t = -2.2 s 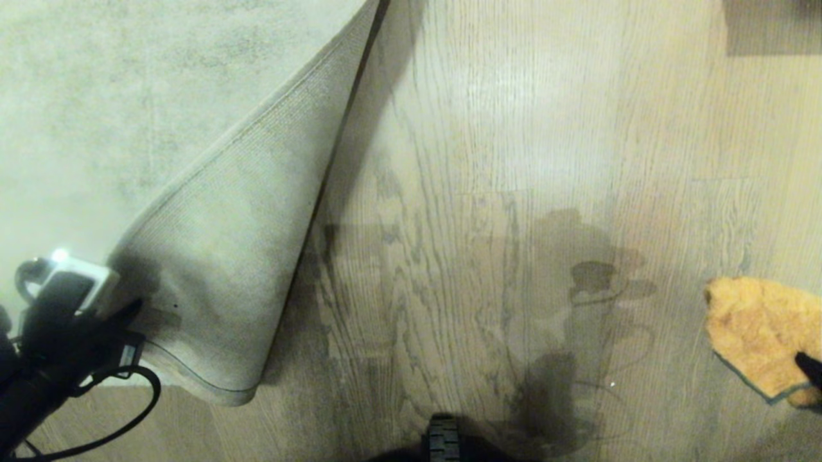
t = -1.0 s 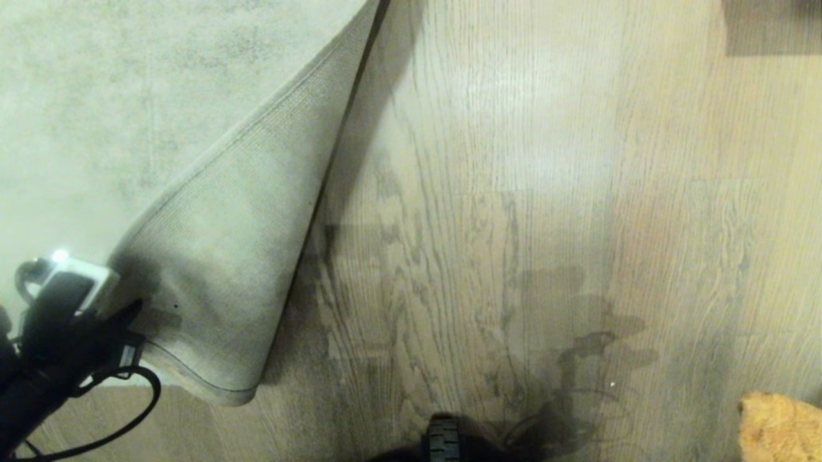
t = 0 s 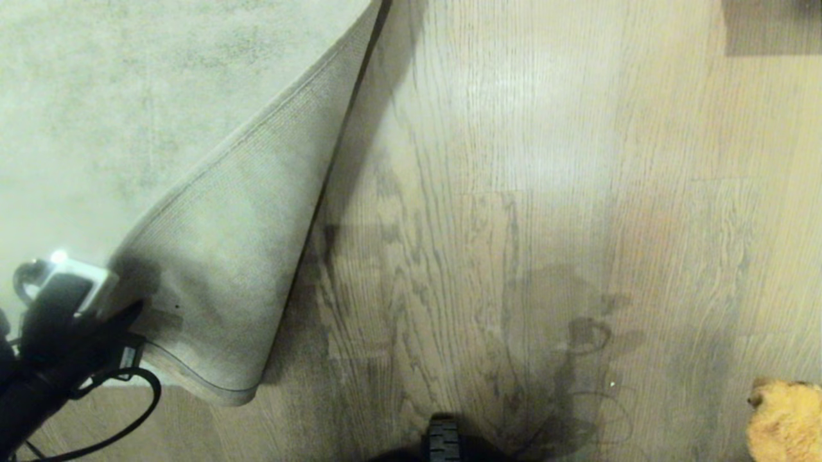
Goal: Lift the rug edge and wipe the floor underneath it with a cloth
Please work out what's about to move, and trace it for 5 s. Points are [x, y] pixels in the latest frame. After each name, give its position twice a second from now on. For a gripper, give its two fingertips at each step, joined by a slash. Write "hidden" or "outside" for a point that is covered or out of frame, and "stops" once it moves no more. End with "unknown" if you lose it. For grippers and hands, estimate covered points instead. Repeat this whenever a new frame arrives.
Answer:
grey rug: [171, 182] [178, 180] [184, 177] [187, 177] [187, 176] [190, 176] [194, 176] [207, 183] [222, 194] stops
robot's left gripper: [132, 307]/[140, 309] [151, 292]/[158, 294] [161, 283]/[168, 284] [175, 290]/[182, 291] [178, 293]/[186, 295] [178, 290]/[186, 292] [164, 273]/[206, 282] [140, 220]/[214, 233] [121, 194]/[211, 212] [128, 228]/[219, 249] [178, 285]/[255, 314]

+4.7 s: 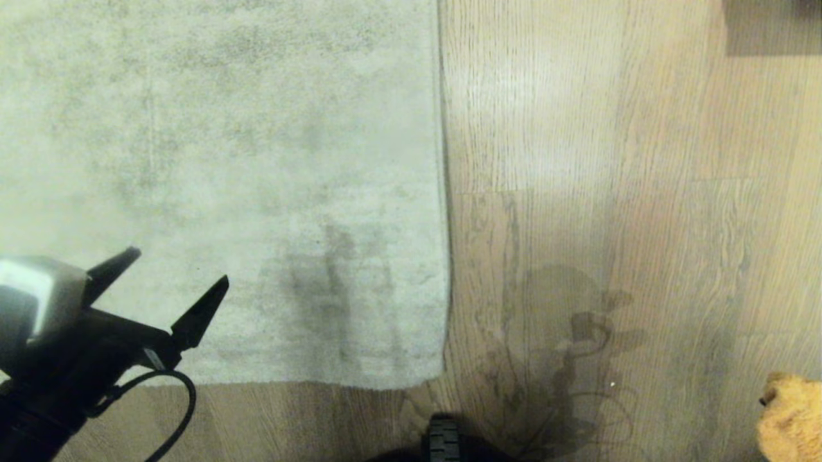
robot's left gripper: [142, 256]/[229, 279] [206, 292]/[278, 325] [297, 324]/[320, 344] [375, 366]/[377, 367] [413, 406]/[414, 408] [393, 402]/[394, 404] [388, 350]/[388, 351] [410, 331]/[411, 333] [417, 322]/[418, 323] [387, 326]/[387, 327] [324, 331]/[325, 333]

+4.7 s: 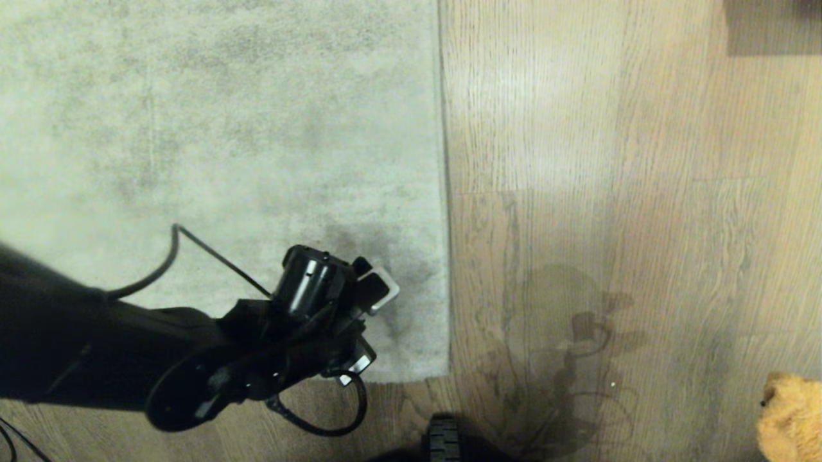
robot's left gripper: [368, 330]/[369, 331] [293, 329]/[295, 330] [185, 355]/[187, 356] [135, 419]/[138, 419] outside outside outside outside outside stops

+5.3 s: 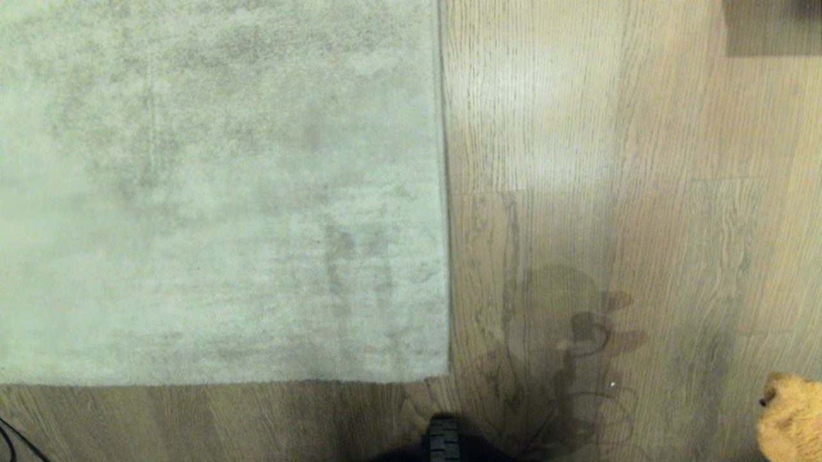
grey rug: [222, 191] [222, 191] [222, 191] [222, 191] [222, 191] [222, 192] [222, 194] [222, 200] [221, 207] [220, 211] [220, 219]

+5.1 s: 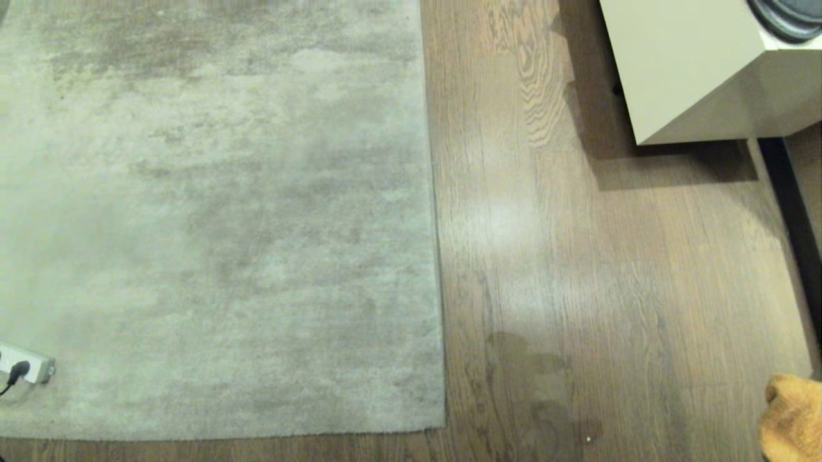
grey rug: [220, 221] [223, 233] [230, 243] [236, 248] [240, 252] [240, 252] [240, 252] [240, 252] [239, 252] [235, 252] [224, 250]

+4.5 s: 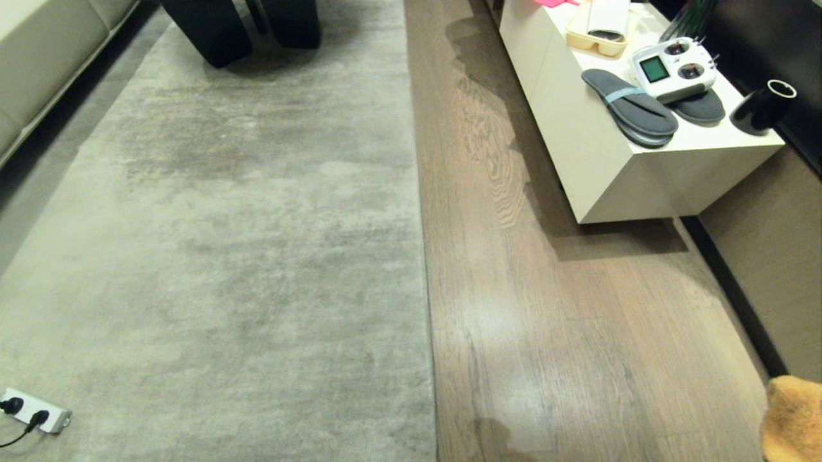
grey rug: [235, 252] [223, 250] [211, 249] stops
orange cloth: [800, 424] [801, 424] [801, 425] [800, 427] [793, 430] [763, 423] [705, 373] [653, 326] [639, 333] [638, 339] [633, 339]
robot's right gripper: outside outside outside outside outside [800, 461]/[804, 461] [711, 375]/[715, 375] [654, 319]/[657, 320] [640, 333]/[643, 334] [643, 342]/[645, 342] [635, 334]/[637, 334]

